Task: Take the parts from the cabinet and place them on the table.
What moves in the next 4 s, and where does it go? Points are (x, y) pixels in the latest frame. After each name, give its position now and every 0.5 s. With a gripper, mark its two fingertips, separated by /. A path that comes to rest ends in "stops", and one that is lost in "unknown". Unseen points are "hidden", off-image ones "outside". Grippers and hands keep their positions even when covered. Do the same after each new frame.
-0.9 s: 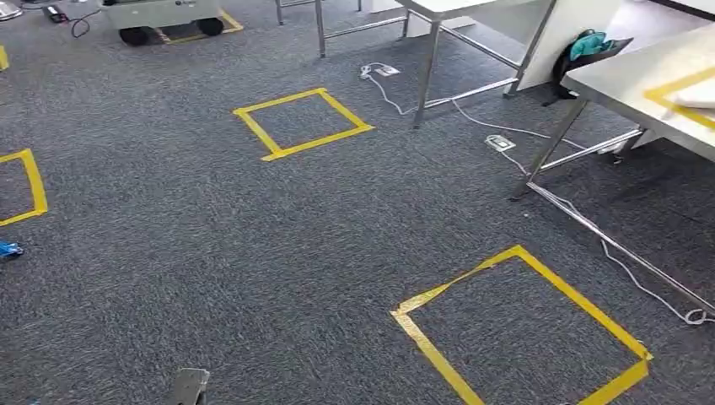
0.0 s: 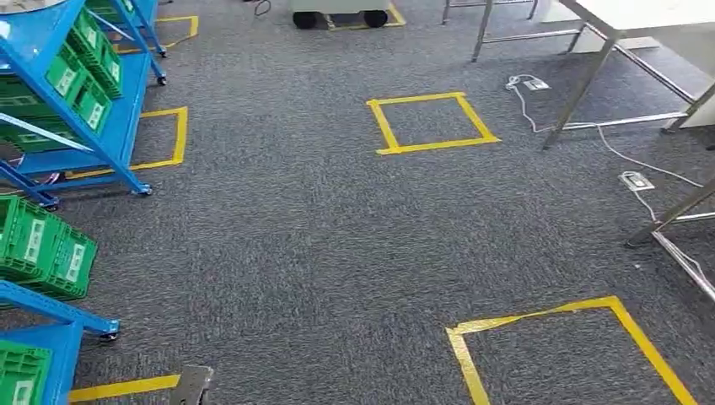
left gripper: (194, 368)/(207, 370) (198, 367)/(210, 369) (195, 371)/(208, 374) (189, 377)/(202, 379) (171, 388)/(186, 389) (152, 393)/(168, 394) (148, 395)/(164, 396) (144, 397)/(160, 397) (141, 398)/(156, 398)
right gripper: outside outside outside outside (549, 396)/(562, 397) (530, 394)/(543, 394) (526, 392)/(540, 392) (522, 391)/(536, 391) (518, 389)/(533, 389)

